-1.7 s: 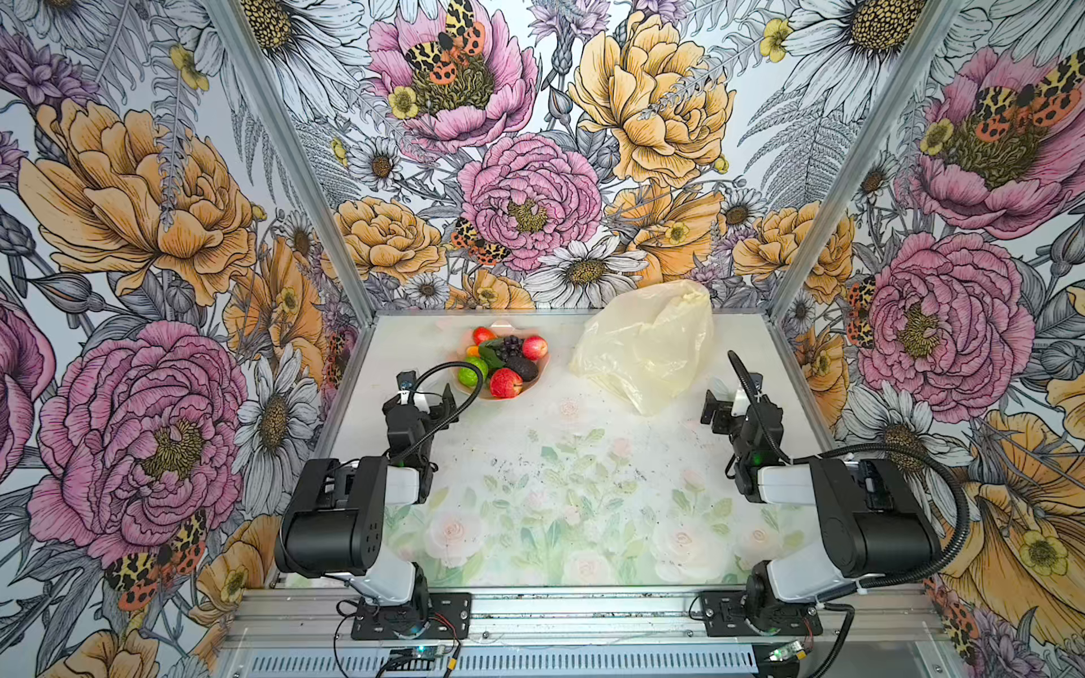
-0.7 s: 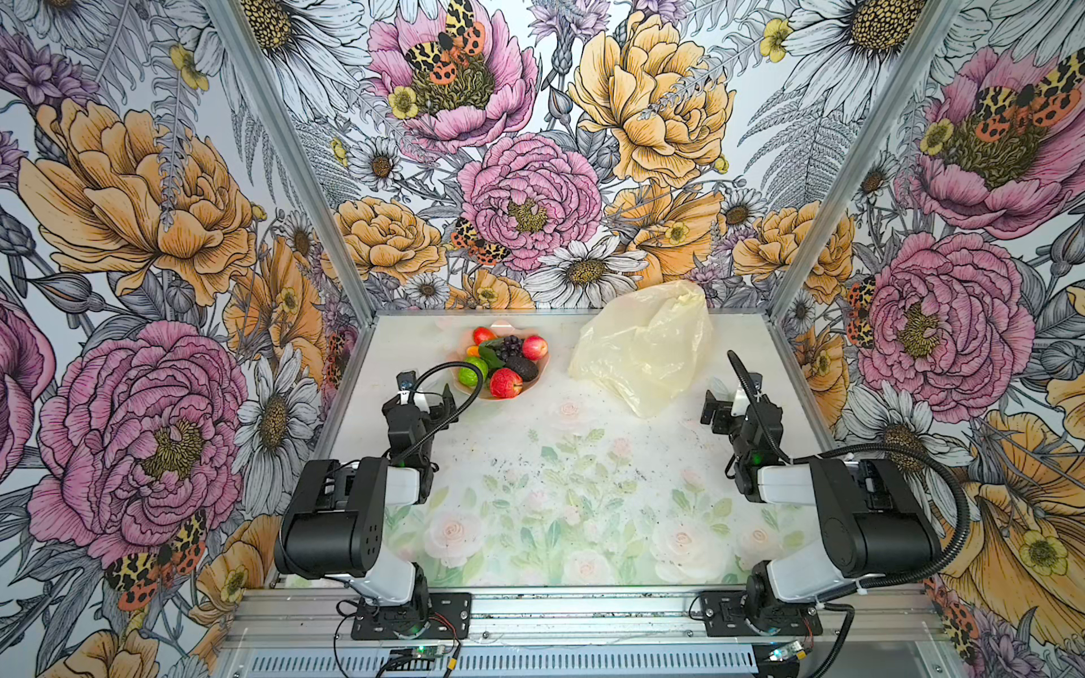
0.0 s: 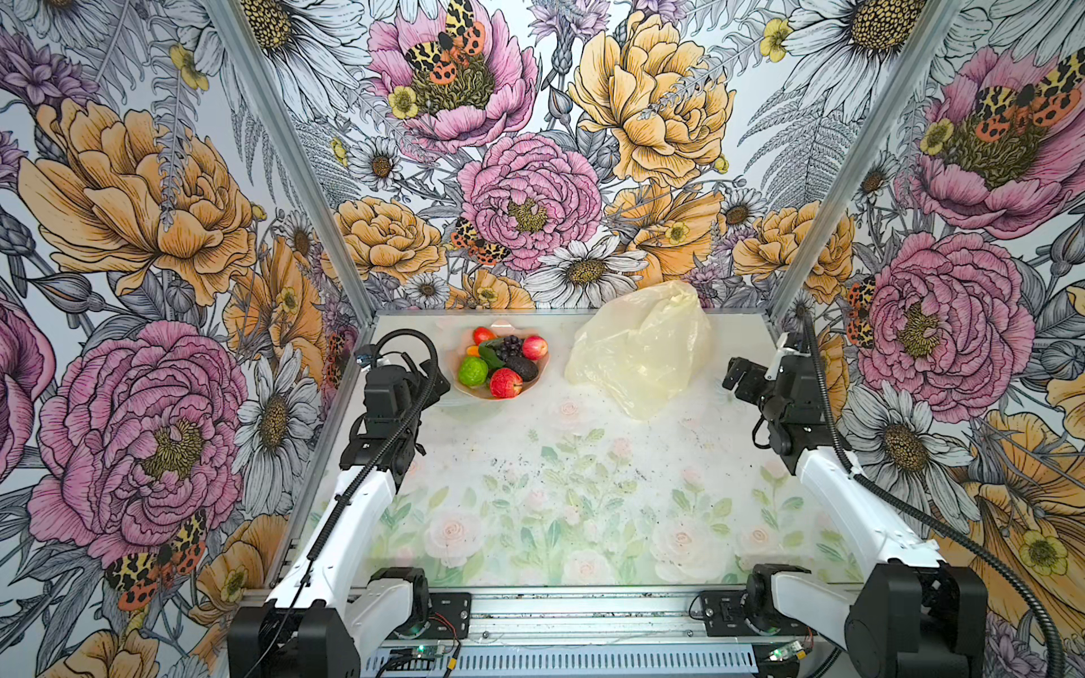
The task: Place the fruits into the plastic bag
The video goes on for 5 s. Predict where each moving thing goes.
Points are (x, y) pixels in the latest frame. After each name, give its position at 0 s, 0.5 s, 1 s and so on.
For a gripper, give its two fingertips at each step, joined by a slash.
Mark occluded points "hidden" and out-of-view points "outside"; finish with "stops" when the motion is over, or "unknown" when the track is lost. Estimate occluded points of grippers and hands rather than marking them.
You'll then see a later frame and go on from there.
robot's left gripper: (397, 386)/(435, 363) (456, 405)/(492, 386) (434, 416)/(463, 389) (421, 402)/(440, 367) (425, 379)/(438, 344) (436, 373)/(447, 340) (445, 362)/(455, 329) (456, 347)/(465, 320) (461, 349)/(470, 321) (473, 352)/(482, 325) (476, 364)/(484, 341)
robot's right gripper: (730, 361)/(772, 377) (666, 350)/(704, 363) (599, 344)/(636, 349) (547, 333)/(576, 345) (550, 322)/(574, 340) (550, 325)/(570, 346) (543, 327)/(560, 349) (535, 324)/(550, 346) (528, 329)/(543, 351) (531, 341)/(547, 363) (532, 338)/(549, 359)

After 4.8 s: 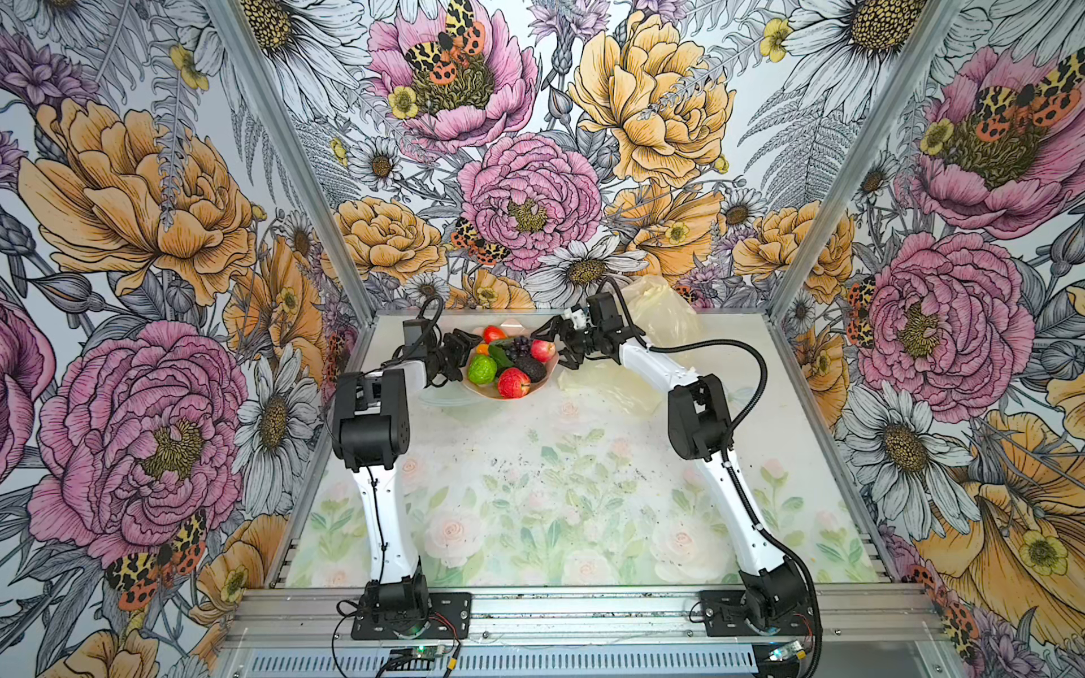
robot's left gripper: (475, 361)/(483, 338) (477, 365)/(484, 343) (478, 374)/(485, 354) (458, 373)/(464, 351) (463, 382)/(469, 366) (463, 373)/(468, 362) stops
robot's right gripper: (531, 336)/(548, 358) (533, 344)/(552, 365) (533, 351)/(553, 370) (534, 353)/(554, 371) (550, 356)/(568, 371) (555, 358)/(566, 367) (553, 360)/(562, 367) stops

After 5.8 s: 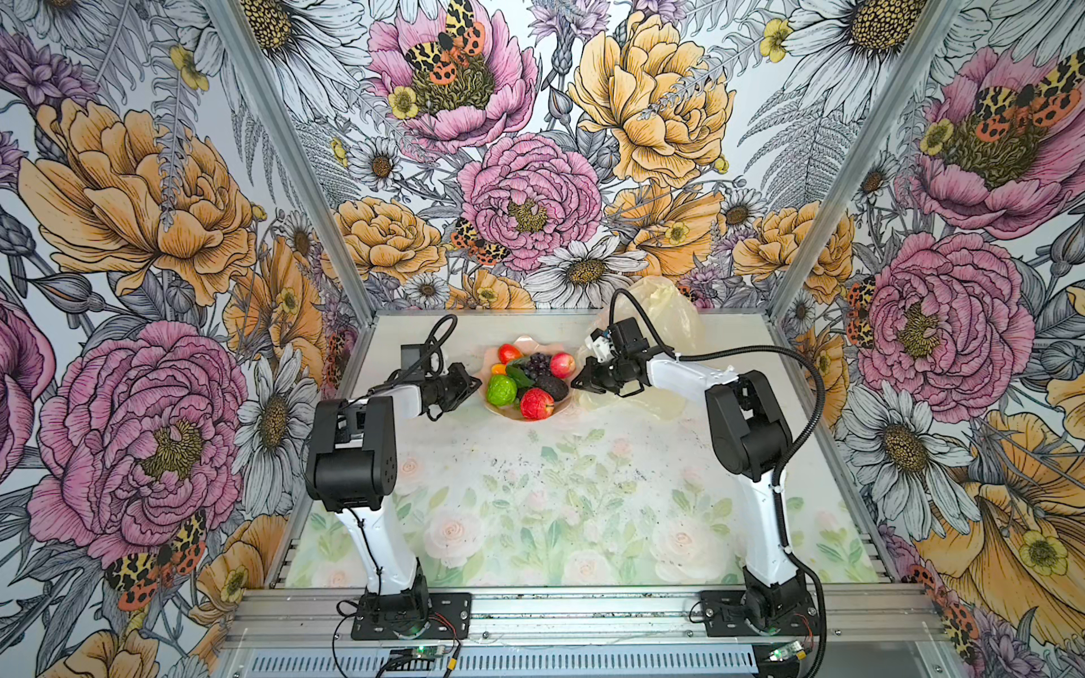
pink bowl of fruit: (529, 381) (543, 403) (556, 421) (565, 432) stops
pale yellow plastic bag: (641, 346) (643, 346) (645, 346) (646, 346) (646, 346) (647, 346) (647, 346) (647, 345) (646, 342) (648, 331) (649, 321)
pink-red peach: (563, 364) (579, 389) (592, 407) (602, 419) stops
robot's left gripper: (482, 384)/(482, 383) (494, 404)/(495, 403) (508, 428)/(509, 427) (504, 442)/(515, 433) (477, 434)/(493, 420) (462, 417)/(485, 397) (458, 424)/(484, 400) (454, 425)/(480, 399) (456, 430)/(483, 404) (450, 428)/(475, 401) (484, 413)/(507, 386)
robot's right gripper: (571, 386)/(572, 386) (587, 409)/(587, 409) (605, 437)/(606, 437) (609, 449)/(618, 451) (629, 445)/(643, 449) (634, 374)/(674, 392) (617, 385)/(656, 402) (609, 382)/(643, 402) (622, 382)/(634, 392) (643, 352)/(643, 353) (646, 282)/(646, 283)

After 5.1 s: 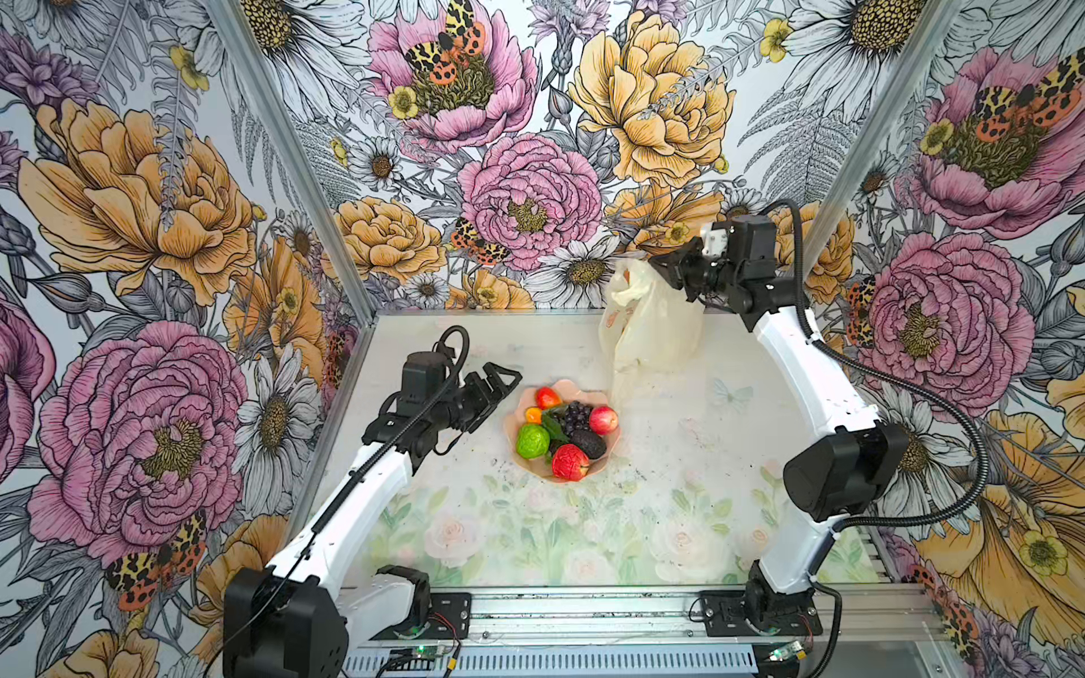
pale yellow plastic bag: (649, 319) (636, 266) (624, 271) (619, 297) (621, 331) (620, 356) (615, 367) (614, 371) (613, 373) (609, 373) (604, 363)
robot's left gripper: (496, 402)/(520, 376) (532, 362)/(544, 329) (561, 377)/(559, 337) (568, 343)/(565, 330) (565, 300)/(565, 299) (598, 316)/(598, 316) (598, 324)/(598, 324) (595, 328)/(596, 327) (581, 338)/(581, 337) (576, 338)/(577, 337) (547, 350)/(548, 349)
robot's right gripper: (650, 259)/(650, 260) (661, 182)/(661, 183) (645, 190)/(645, 191) (631, 225)/(631, 226) (688, 308)/(688, 316) (717, 370)/(752, 389) (646, 386)/(692, 390) (657, 399)/(688, 401) (658, 397)/(674, 399) (638, 408)/(662, 410) (656, 375)/(657, 376)

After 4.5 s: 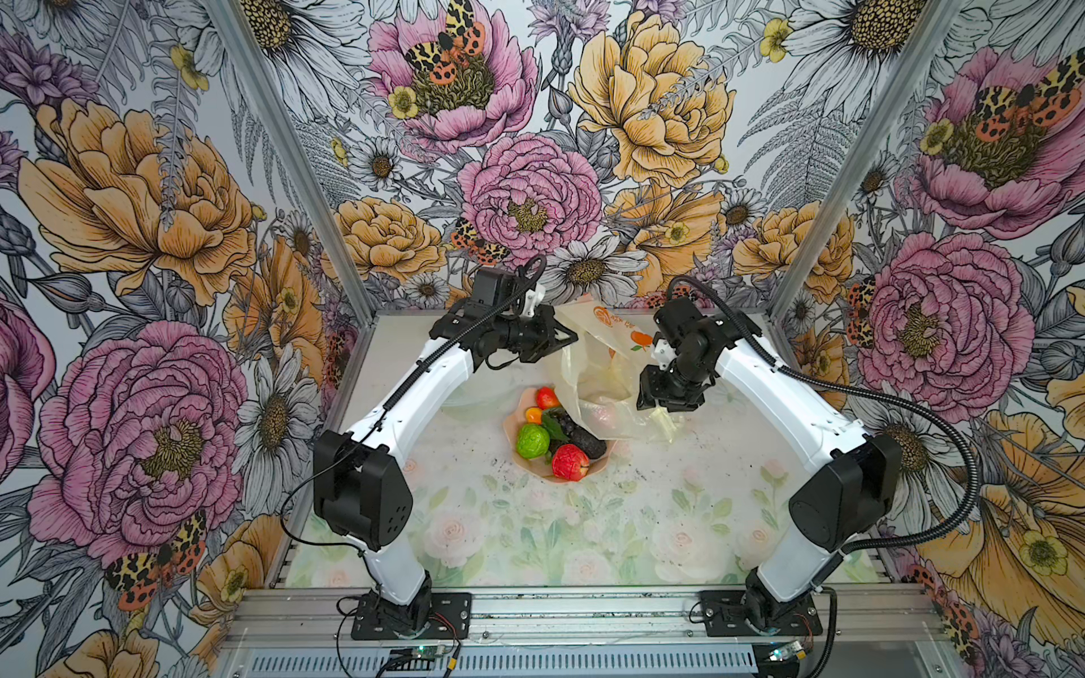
pale yellow plastic bag: (609, 373) (604, 363) (601, 265) (585, 264) (572, 309) (554, 294) (506, 310) (467, 332) (471, 349) (476, 346) (480, 347)
robot's left gripper: (576, 338)/(577, 337) (547, 350)/(548, 349) (518, 279)/(518, 279) (512, 262)/(513, 262) (485, 326)/(486, 326) (475, 302)/(476, 302) (393, 255)/(394, 254) (416, 408)/(417, 407) (431, 407)/(432, 406) (437, 408)/(437, 407) (440, 410)/(440, 409)
robot's right gripper: (638, 408)/(662, 410) (656, 376)/(657, 376) (629, 241)/(630, 241) (688, 212)/(688, 212) (633, 291)/(633, 292) (619, 261)/(620, 261) (591, 183)/(591, 184) (543, 343)/(543, 344) (537, 314)/(538, 315) (538, 308)/(539, 309) (535, 306)/(551, 317)

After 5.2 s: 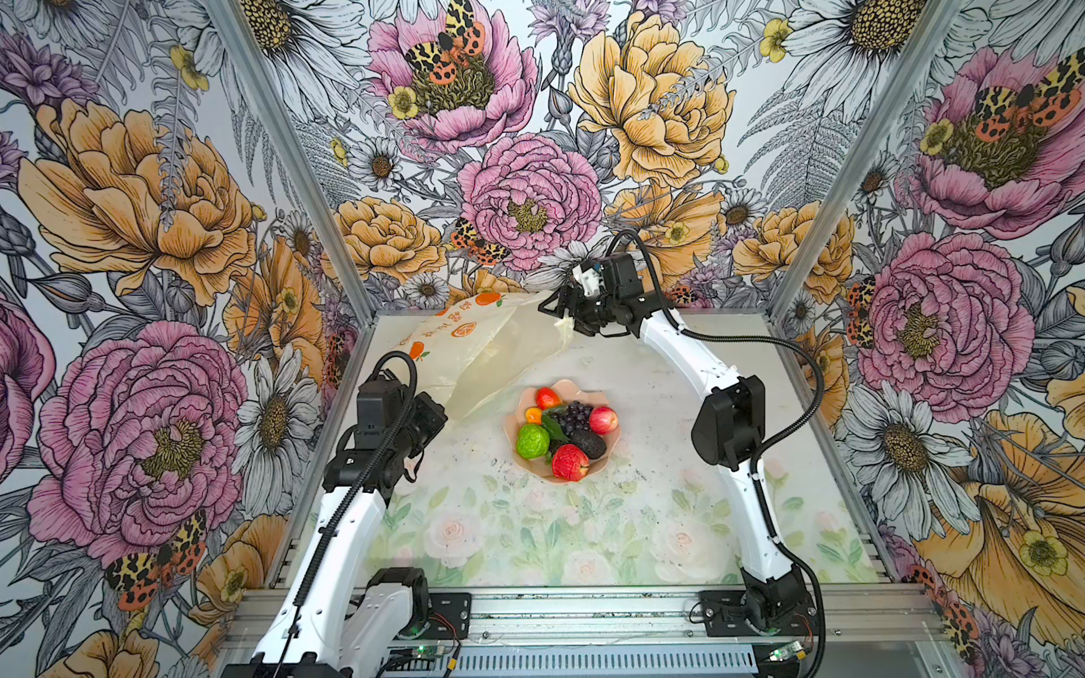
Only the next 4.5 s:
robot's left gripper: (441, 408)/(442, 408) (445, 407)/(445, 407) (451, 404)/(452, 404) (463, 397)/(464, 397) stops
robot's right gripper: (541, 307)/(563, 321) (586, 295)/(613, 313) (643, 311)/(673, 329) (631, 376)/(671, 382) (616, 410)/(657, 409) (608, 420)/(644, 419) (598, 414)/(631, 415) (592, 415)/(623, 415) (590, 419)/(619, 419) (588, 420)/(611, 421)

